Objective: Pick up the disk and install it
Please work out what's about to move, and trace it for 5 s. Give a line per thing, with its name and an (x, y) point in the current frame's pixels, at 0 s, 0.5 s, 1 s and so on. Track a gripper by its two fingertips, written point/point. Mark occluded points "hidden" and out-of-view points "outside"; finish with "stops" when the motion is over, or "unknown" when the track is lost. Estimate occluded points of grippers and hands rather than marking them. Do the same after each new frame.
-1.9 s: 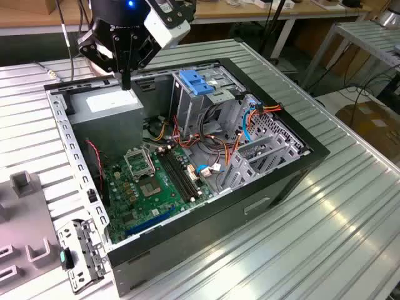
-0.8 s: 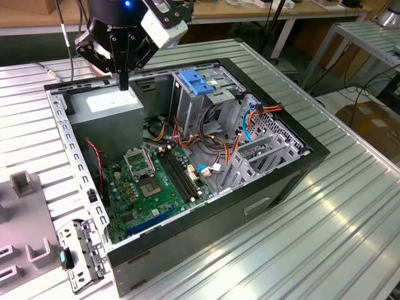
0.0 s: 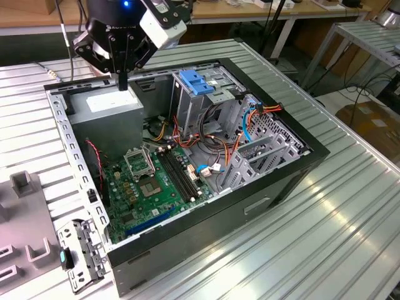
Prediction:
gripper: (124, 89)/(124, 89) (123, 90)/(123, 90) (122, 90)/(122, 90) (121, 90)/(121, 90) (120, 90)/(120, 91) (119, 91)/(118, 91) (117, 91)/(117, 91) (116, 91)/(116, 92) (115, 92)/(115, 92) (113, 92)/(112, 92) (111, 93)/(111, 93)

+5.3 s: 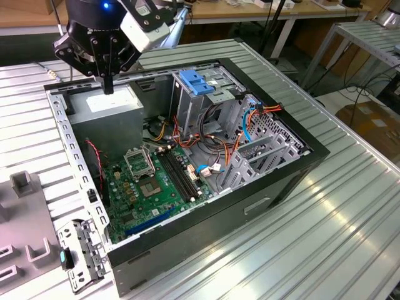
gripper: (110, 93)/(109, 93) (108, 94)/(108, 94) (106, 94)/(105, 94) (104, 95)/(104, 95) (102, 95)/(102, 95) (101, 96)/(100, 96) (99, 96)/(99, 96) (98, 97)/(98, 97) (97, 97)/(96, 97) (95, 98)/(94, 98) (93, 98)/(93, 98)

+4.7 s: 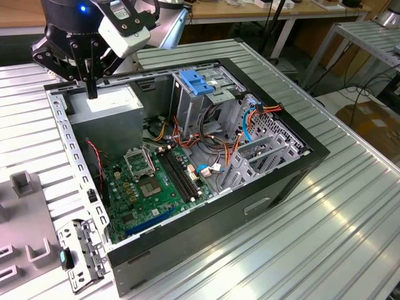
gripper: (94, 98)/(94, 98) (93, 98)/(92, 98) (91, 99)/(90, 99) (89, 99)/(89, 100) (85, 101)/(85, 101) (83, 101)/(82, 101) (80, 102)/(80, 102) (78, 103)/(78, 103) (76, 103)/(76, 103) (74, 104)/(74, 104) (71, 105)/(71, 105)

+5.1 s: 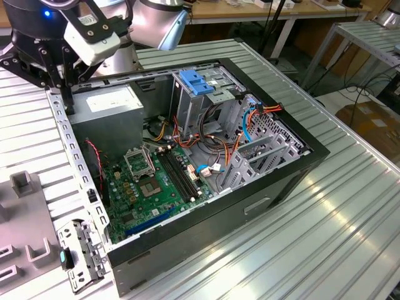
gripper: (71, 105)/(70, 105) (68, 106)/(68, 106) (66, 106)/(66, 106) (63, 107)/(63, 107) (61, 108)/(61, 108) (59, 108)/(58, 108) (56, 109)/(56, 109) (53, 110)/(53, 110) (49, 111)/(49, 111) (45, 112)/(45, 112) (40, 113)/(40, 113)

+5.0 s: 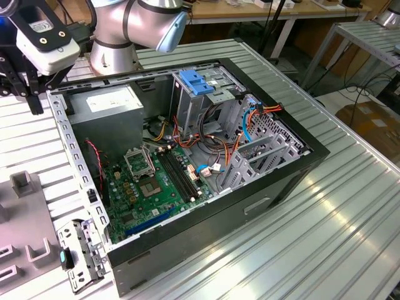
gripper: (40, 113)/(40, 113) (36, 114)/(36, 115) (29, 116)/(28, 116) (22, 118)/(21, 118) (15, 120)/(15, 120) (10, 121)/(10, 121) (4, 123)/(4, 123) outside outside outside outside

